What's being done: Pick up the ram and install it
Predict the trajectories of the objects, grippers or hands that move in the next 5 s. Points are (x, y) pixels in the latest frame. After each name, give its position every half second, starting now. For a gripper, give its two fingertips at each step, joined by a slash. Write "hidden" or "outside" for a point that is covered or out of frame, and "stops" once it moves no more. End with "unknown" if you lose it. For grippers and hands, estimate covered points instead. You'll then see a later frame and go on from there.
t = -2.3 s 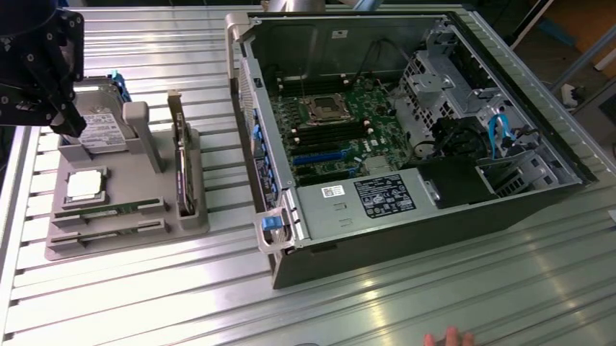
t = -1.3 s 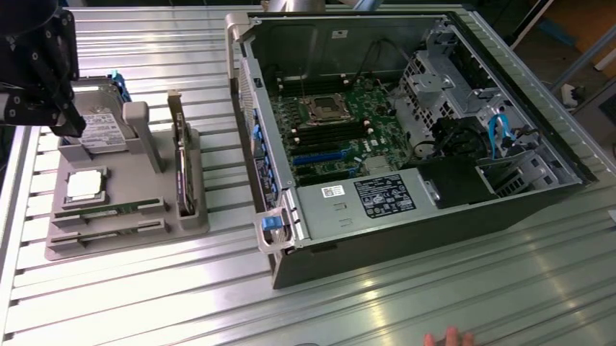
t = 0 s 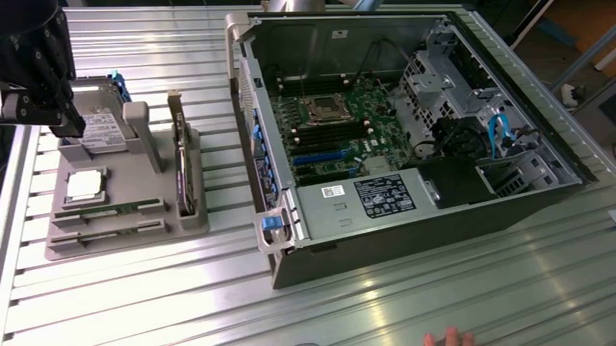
gripper: (73, 129)/(73, 129) (73, 129)/(73, 129) (73, 129)/(73, 129) (74, 128)/(73, 128) (74, 126)/(73, 127) (73, 128)/(73, 129) (74, 132)/(73, 132) (75, 136)/(75, 136) (78, 140)/(78, 141) (81, 145)/(80, 145) (83, 148)/(83, 149)

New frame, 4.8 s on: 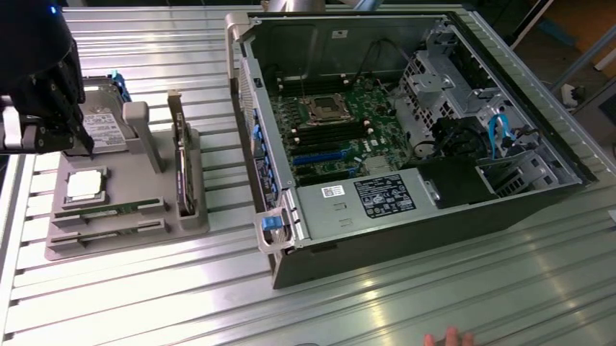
gripper: (82, 147)/(82, 148) (83, 149)/(83, 149) (83, 149)/(83, 149) (83, 149)/(83, 149) (84, 143)/(82, 155) (98, 166)/(96, 177) (110, 194)/(109, 204) (112, 196)/(111, 207) (114, 199)/(113, 210) (116, 202)/(115, 212) (117, 205)/(117, 216)

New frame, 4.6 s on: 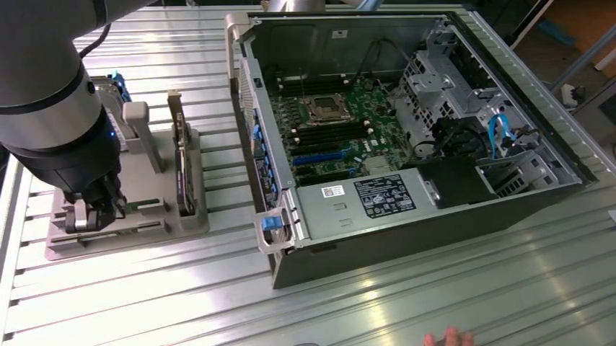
gripper: (116, 203)/(115, 213) (118, 206)/(117, 216) (120, 209)/(119, 219) (121, 211)/(120, 221) (121, 211)/(120, 221) (121, 213)/(120, 223) (121, 213)/(120, 224) (123, 215)/(122, 225) stops

